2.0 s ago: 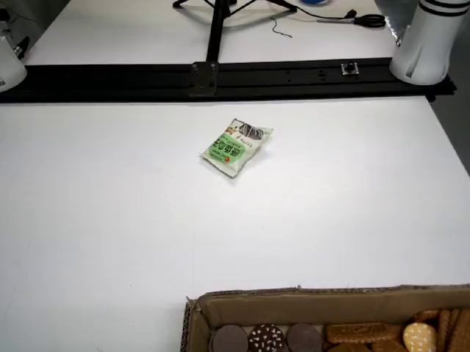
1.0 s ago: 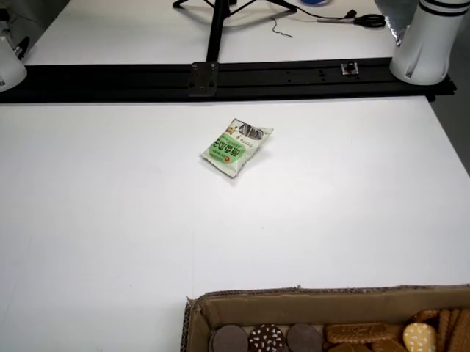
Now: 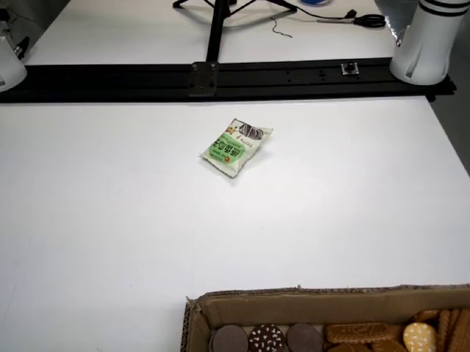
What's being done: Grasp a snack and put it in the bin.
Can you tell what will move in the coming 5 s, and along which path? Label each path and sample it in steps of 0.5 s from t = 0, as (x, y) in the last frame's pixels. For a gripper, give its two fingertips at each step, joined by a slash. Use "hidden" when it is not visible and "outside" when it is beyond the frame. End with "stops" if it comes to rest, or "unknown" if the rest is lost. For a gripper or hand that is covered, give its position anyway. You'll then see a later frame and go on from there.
green and white snack bag: (235, 147) (235, 147) (235, 147) (235, 147) (235, 147) (235, 147) (236, 147) (238, 148) (239, 149) (245, 150) (247, 150)
red robot gripper: outside (220, 30)/(210, 7) (228, 61)/(214, 37) (239, 104)/(219, 78) (243, 118)/(223, 92) (247, 133)/(227, 106) (249, 144)/(230, 117) (248, 151)/(231, 124) (248, 158)/(232, 131) (250, 160)/(238, 140) (249, 160)/(243, 147)

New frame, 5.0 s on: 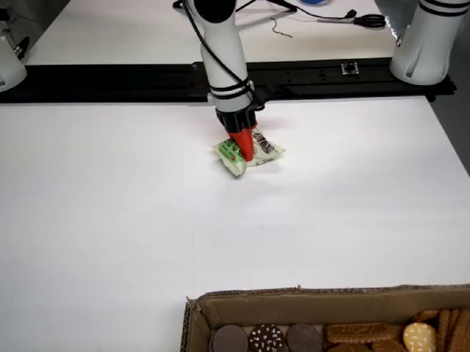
green and white snack bag: (247, 150) (239, 144) (242, 130) (252, 138) (269, 159) (297, 202) (327, 251) (310, 336) stops
red robot gripper: (249, 160)/(243, 147) (240, 152)/(234, 141) (244, 140)/(237, 129) (255, 150)/(246, 137) (269, 173)/(258, 159) (295, 218)/(280, 199) (323, 268)/(305, 245) (361, 290)/(319, 253) (349, 282)/(322, 260) (290, 245)/(288, 239) (236, 191)/(237, 186)

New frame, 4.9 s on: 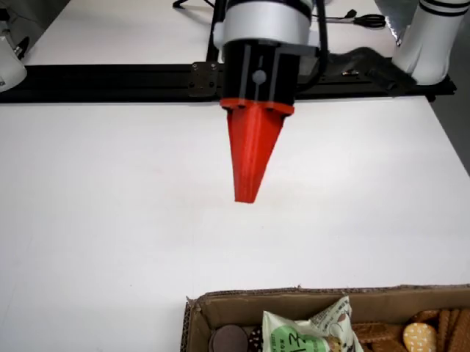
red robot gripper: (245, 202)/(245, 197) (204, 147)/(206, 143) (189, 103)/(191, 100) (178, 62)/(180, 60) (184, 37)/(185, 35) (183, 26)/(184, 23) (180, 25)/(181, 23) (179, 22)/(180, 20) (179, 21)/(181, 19) (181, 22)/(182, 20) (182, 24)/(183, 22)

